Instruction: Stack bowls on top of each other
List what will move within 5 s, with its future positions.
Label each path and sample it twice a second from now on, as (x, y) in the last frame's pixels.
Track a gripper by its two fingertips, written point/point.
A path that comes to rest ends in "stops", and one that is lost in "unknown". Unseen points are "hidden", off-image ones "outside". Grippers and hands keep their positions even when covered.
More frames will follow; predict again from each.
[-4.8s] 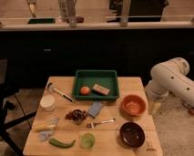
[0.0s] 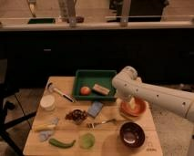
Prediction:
robot's right gripper: (132, 109)/(115, 98) (131, 110)/(114, 99) (131, 109)/(115, 99) (132, 102)/(115, 91) (131, 98)/(119, 85) (135, 100)/(127, 85) (135, 103)/(128, 88) (135, 106)/(128, 92) (133, 104)/(130, 98) (133, 102)/(132, 101) (133, 102)/(132, 101)

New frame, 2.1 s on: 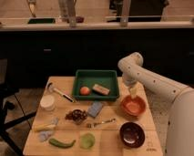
red-orange bowl: (134, 106) (134, 106) (134, 105) (134, 105) (135, 106) (136, 107) (137, 108) (137, 109) (138, 110) (139, 111) (139, 113)
robot's right gripper: (132, 99)/(121, 84) (136, 100)/(128, 85) (135, 104)/(128, 89) (135, 106)/(128, 93) (133, 104)/(131, 99) (133, 102)/(132, 101) (133, 102)/(132, 101) (132, 101)/(131, 101) (132, 99)/(132, 99) (134, 99)/(132, 96) (136, 99)/(134, 95)

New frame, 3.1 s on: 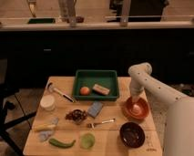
red-orange bowl: (137, 108) (138, 109) (138, 111) (139, 112) (139, 113) (140, 114) (140, 115) (141, 116) (142, 117) (142, 118) (143, 119)
robot's right gripper: (132, 102)/(132, 101) (132, 101)/(131, 100) (133, 99)/(132, 98) (135, 99)/(133, 96) (137, 99)/(135, 95) (140, 101)/(139, 99) (142, 105)/(139, 100) (140, 105)/(139, 102) (139, 106)/(138, 104) (138, 108)/(137, 106) (138, 110)/(136, 108)

